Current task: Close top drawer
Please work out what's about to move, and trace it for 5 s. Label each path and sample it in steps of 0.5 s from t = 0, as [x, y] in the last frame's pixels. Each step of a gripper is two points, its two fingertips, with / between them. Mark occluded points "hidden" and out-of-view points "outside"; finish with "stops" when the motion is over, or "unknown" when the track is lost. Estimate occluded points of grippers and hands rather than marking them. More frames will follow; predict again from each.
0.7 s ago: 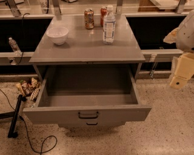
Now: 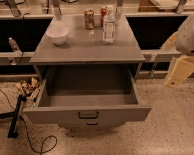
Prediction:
gray drawer with black handle: [88, 95] [88, 95] [88, 95] [88, 95] [88, 95] [88, 95] [88, 95] [88, 95] [88, 94] [88, 90] [89, 86]
robot gripper with yellow fingers: [161, 49]/[165, 84] [149, 79]/[151, 99] [138, 109]/[137, 113] [135, 111]/[135, 115] [129, 119]/[129, 122] [121, 122]/[121, 126] [116, 122]/[116, 125] [113, 119]/[113, 122] [111, 116]/[110, 118] [108, 109]/[108, 111] [106, 102]/[105, 105]

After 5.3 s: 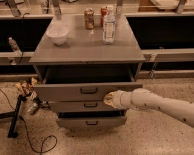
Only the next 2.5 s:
gray drawer with black handle: [89, 83] [89, 81] [89, 79] stops
robot gripper with yellow fingers: [105, 98]/[104, 101] [105, 95]/[105, 98] [106, 92]/[106, 94] [107, 89]/[107, 92] [111, 91]/[111, 94] [116, 95]/[115, 98]

